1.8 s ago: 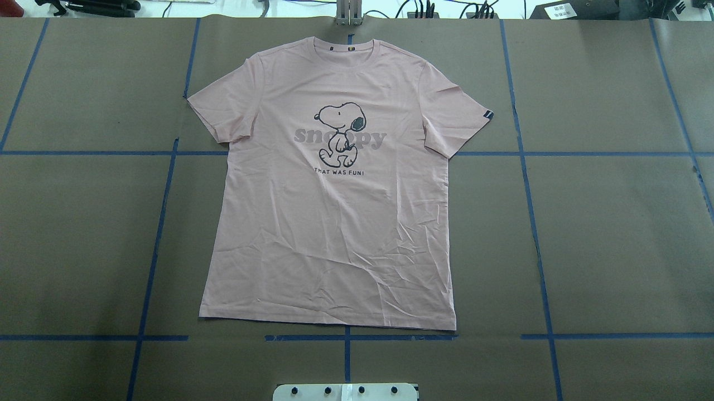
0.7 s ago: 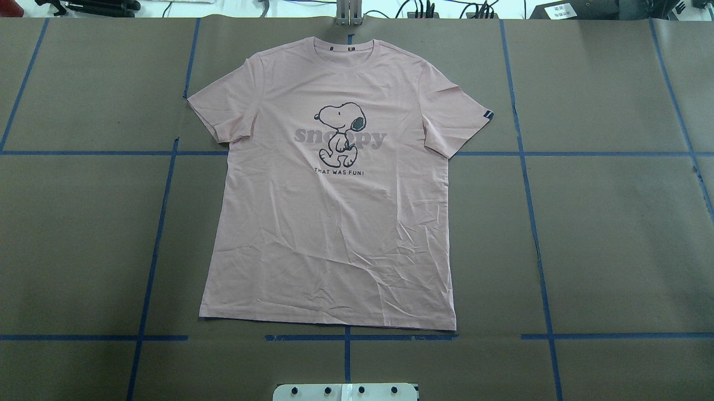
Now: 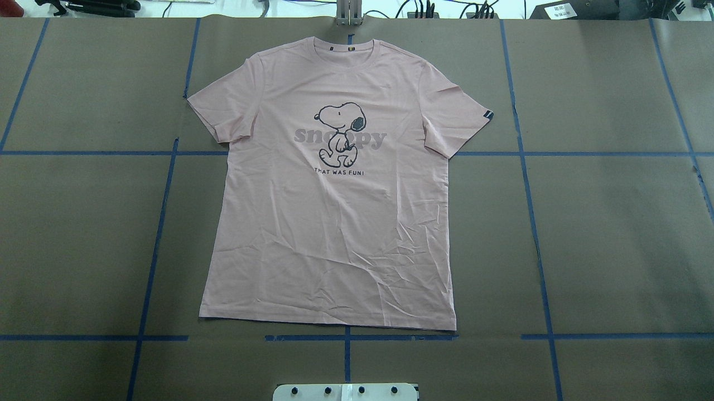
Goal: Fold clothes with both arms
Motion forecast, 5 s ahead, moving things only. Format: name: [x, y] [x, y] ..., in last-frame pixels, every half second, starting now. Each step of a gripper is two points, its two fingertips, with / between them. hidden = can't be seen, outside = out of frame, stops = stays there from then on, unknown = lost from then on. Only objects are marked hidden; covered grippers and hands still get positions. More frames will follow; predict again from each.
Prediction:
robot's right gripper: outside [605, 145]/[640, 143] [550, 129]/[589, 133] [500, 107]/[538, 119] [489, 99]/[523, 111] [477, 105]/[504, 114] [479, 110]/[496, 116] [480, 108]/[481, 108] [434, 107]/[435, 108] [421, 98]/[421, 98] [416, 94]/[421, 95]

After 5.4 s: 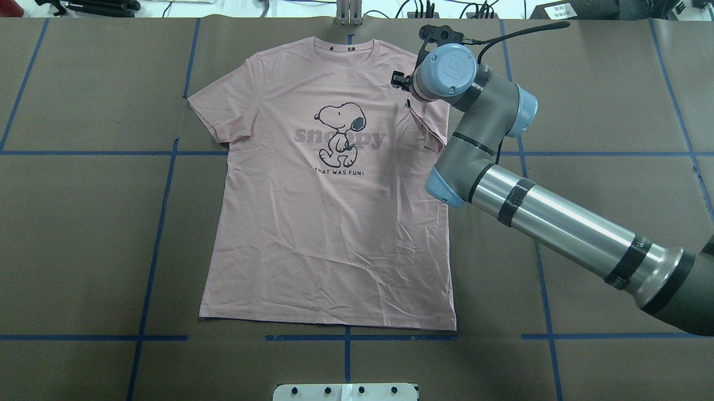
robot's left gripper: outside outside [2, 102]/[42, 108] [107, 85]/[142, 90] [159, 94]/[192, 99] [175, 98]/[196, 102] [180, 97]/[199, 100] [187, 103]/[203, 105] [207, 94]/[207, 94] [261, 110]/[262, 110] [284, 108]/[285, 108]
robot's right gripper: [406, 87]/[429, 93] [417, 79]/[454, 90] [457, 80]/[494, 95] [487, 99]/[524, 115] [495, 96]/[531, 113] [534, 95]/[571, 114] [537, 99]/[573, 116] [536, 99]/[572, 115] stops

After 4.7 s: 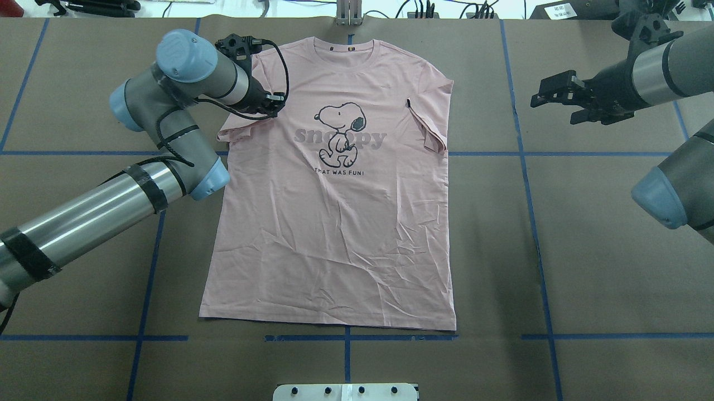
robot's left gripper: [275, 114]/[276, 114] [286, 103]/[286, 103] [283, 90]/[283, 89] [283, 81]/[292, 80] [272, 89]/[295, 85] [253, 127]/[276, 122] [237, 140]/[259, 135] stops
robot's right gripper: [533, 103]/[569, 119] [531, 102]/[567, 118] [526, 98]/[562, 113] [513, 102]/[550, 117] [463, 124]/[499, 144] [405, 217]/[444, 241] [408, 296]/[445, 320] [434, 314]/[468, 337] [435, 319]/[468, 341] [439, 317]/[471, 338] [434, 316]/[463, 335]

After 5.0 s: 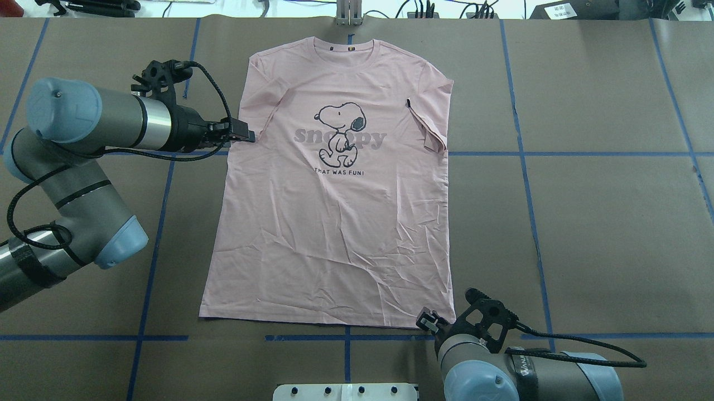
pink Snoopy T-shirt: [337, 189] [337, 190] [340, 192] [339, 194] [339, 194] [339, 194] [339, 194] [339, 194] [339, 194] [341, 196] [341, 211]
robot's left gripper: [232, 142]/[254, 138] [230, 143]/[252, 139] [230, 144]/[252, 139] [226, 158]/[249, 149] [205, 233]/[232, 219] [205, 283]/[233, 267] [200, 307]/[228, 293] [200, 320]/[227, 307] [201, 319]/[216, 312] [212, 320]/[212, 320] [217, 351]/[218, 351]
robot's right gripper: [434, 316]/[463, 335] [436, 316]/[460, 333] [446, 325]/[451, 328] [444, 330]/[444, 331] [441, 327]/[442, 327] [443, 323]/[443, 323] [442, 322]/[443, 322] [442, 322]/[443, 322] [443, 322]/[443, 322] [442, 321]/[443, 322] [458, 327]/[459, 327]

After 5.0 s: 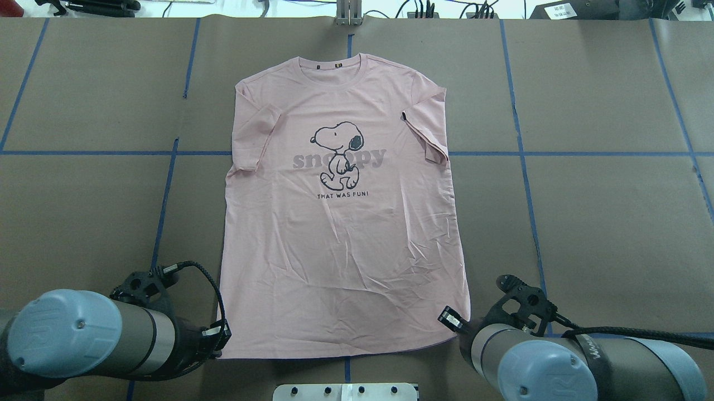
pink Snoopy T-shirt: [341, 212] [339, 191] [337, 169] [336, 152] [332, 143] [334, 138] stops
robot's left gripper: [218, 350]/[219, 350] [210, 318]/[211, 317] [218, 194]/[218, 194] [201, 130]/[202, 130] [207, 101]/[208, 101] [218, 84]/[219, 84] [225, 79]/[225, 79] [226, 81]/[226, 81] [225, 82]/[227, 81] [225, 82]/[232, 79] [236, 79]/[247, 73]
robot's right gripper: [457, 326]/[458, 326] [460, 309]/[461, 310] [446, 215]/[447, 216] [461, 143]/[461, 143] [434, 99]/[434, 100] [430, 91]/[431, 91] [435, 83]/[435, 84] [436, 81]/[437, 82] [429, 84]/[430, 84] [426, 86]/[430, 87] [427, 71]/[441, 77]

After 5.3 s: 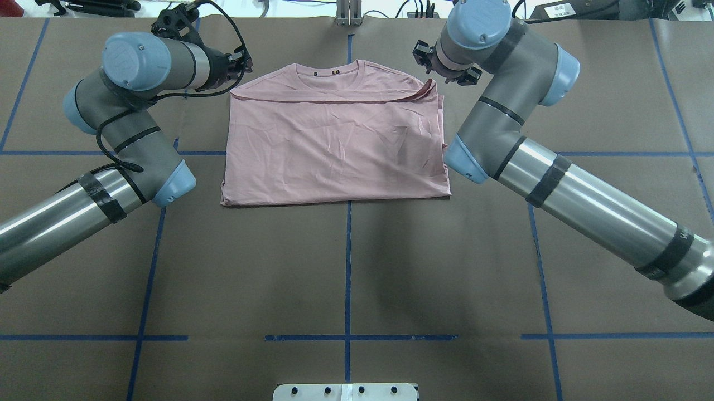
pink Snoopy T-shirt: [336, 137] [336, 137] [336, 137] [336, 137] [336, 137] [336, 137] [336, 137] [340, 145] [362, 192] [385, 239] [406, 283]
robot's left gripper: [238, 76]/[250, 69] [235, 81]/[248, 73] [239, 81]/[251, 74] [241, 80]/[253, 73] [242, 79]/[254, 72] [243, 78]/[255, 71] [243, 77]/[256, 70] [244, 77]/[256, 69] [246, 75]/[259, 67] [251, 75]/[264, 67] [258, 92]/[271, 84]
robot's right gripper: [430, 73]/[447, 81] [442, 129]/[463, 139] [435, 167]/[457, 182] [437, 187]/[458, 202] [436, 192]/[457, 207] [439, 189]/[458, 203] [447, 193]/[448, 194] [445, 187]/[445, 187] [456, 216]/[456, 216] [463, 330]/[464, 331] outside

